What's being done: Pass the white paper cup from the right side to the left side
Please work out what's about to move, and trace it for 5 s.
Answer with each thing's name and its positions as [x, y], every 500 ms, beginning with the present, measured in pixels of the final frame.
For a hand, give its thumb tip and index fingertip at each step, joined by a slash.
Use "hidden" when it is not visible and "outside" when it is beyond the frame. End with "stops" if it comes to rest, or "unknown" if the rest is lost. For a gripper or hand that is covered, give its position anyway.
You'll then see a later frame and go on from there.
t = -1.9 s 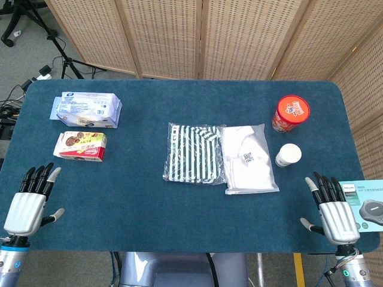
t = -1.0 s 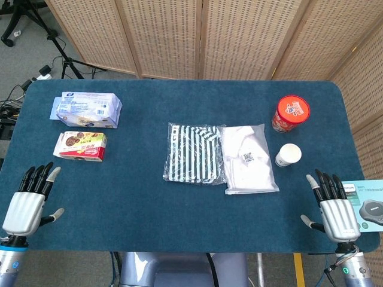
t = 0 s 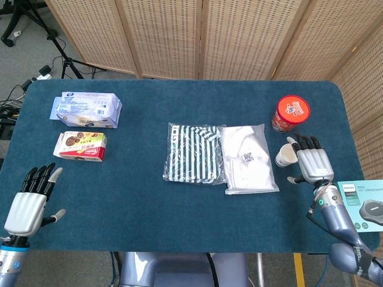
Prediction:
white paper cup: [288, 155] [288, 155] [288, 155] [288, 155] [288, 155] [289, 156] [284, 154] [269, 151] [238, 153] [198, 167] [177, 183]
left robot hand: [65, 210]/[62, 169] [66, 212]/[64, 170] [67, 212]/[65, 170] [68, 212]/[67, 171] [69, 213]/[68, 171] [69, 213]/[69, 171] [68, 213]/[68, 172] [70, 214]/[69, 173] [71, 216]/[72, 174] [72, 217]/[73, 175] [73, 218]/[75, 176]
right robot hand: [288, 178]/[288, 138] [296, 173]/[296, 135] [293, 172]/[294, 135] [290, 168]/[291, 137] [290, 166]/[291, 140] [292, 166]/[293, 141] [287, 164]/[289, 139] [275, 164]/[271, 136] [245, 166]/[238, 139] [206, 180]/[195, 152] [187, 195]/[172, 168]

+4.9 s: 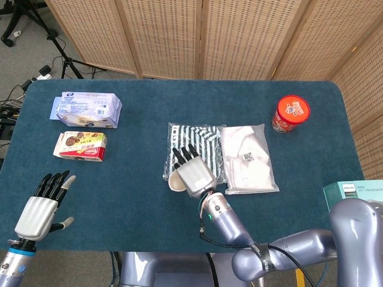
white paper cup: [179, 181] [168, 191] [167, 194] [166, 197] [170, 195] stops
left robot hand: [73, 218]/[75, 176] [73, 218]/[75, 176] [72, 218]/[74, 176] [72, 218]/[74, 176] [71, 217]/[73, 175] [71, 218]/[73, 176] [77, 219]/[79, 177] [90, 211]/[95, 169] [119, 200]/[132, 158] [140, 206]/[158, 166] [158, 211]/[179, 174]
right robot hand: [189, 193]/[175, 166] [178, 204]/[162, 176] [176, 206]/[161, 179] [175, 207]/[160, 181] [179, 211]/[160, 176] [202, 187]/[186, 148] [265, 176]/[266, 132] [304, 208]/[312, 168] [315, 207]/[330, 167] [318, 207]/[335, 168] [321, 208]/[341, 168]

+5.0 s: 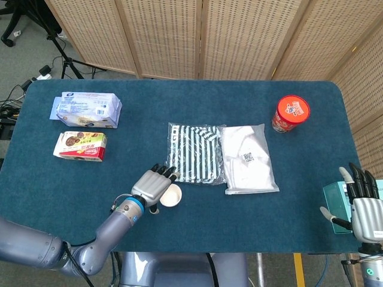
white paper cup: [171, 195] [171, 195] [171, 195] [171, 195] [170, 196] [169, 193] [152, 179] [113, 155] [66, 147] [43, 141] [25, 138]
left robot hand: [158, 211]/[179, 174] [162, 215]/[183, 179] [162, 212]/[180, 180] [162, 210]/[179, 181] [162, 209]/[179, 182] [161, 206]/[176, 180] [145, 192]/[157, 165] [107, 170]/[116, 140] [61, 162]/[66, 131] [38, 157]/[41, 126] [20, 154]/[21, 122]
right robot hand: [321, 208]/[341, 168] [325, 208]/[347, 168] [327, 207]/[350, 167] [327, 207]/[350, 167] [327, 207]/[349, 167] [327, 208]/[349, 167] [326, 208]/[348, 168] [324, 208]/[346, 168] [322, 209]/[342, 169] [320, 209]/[339, 169] [319, 209]/[337, 169]

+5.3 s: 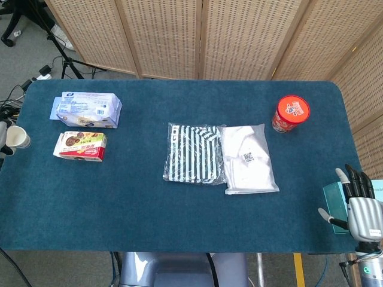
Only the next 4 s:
white paper cup: [17, 138] [29, 146] [35, 143] stops
left robot hand: [13, 152]/[13, 121] [26, 158]/[23, 130] [32, 155]/[29, 128] [32, 155]/[29, 127] [36, 156]/[30, 127] [42, 158]/[36, 120] [51, 158]/[46, 114] [55, 198]/[50, 154] [54, 204]/[50, 162]
right robot hand: [319, 209]/[336, 169] [319, 209]/[336, 169] [318, 209]/[336, 169] [318, 210]/[335, 170] [317, 210]/[334, 170] [317, 210]/[334, 170] [317, 211]/[333, 170] [315, 212]/[330, 172] [310, 213]/[321, 173]

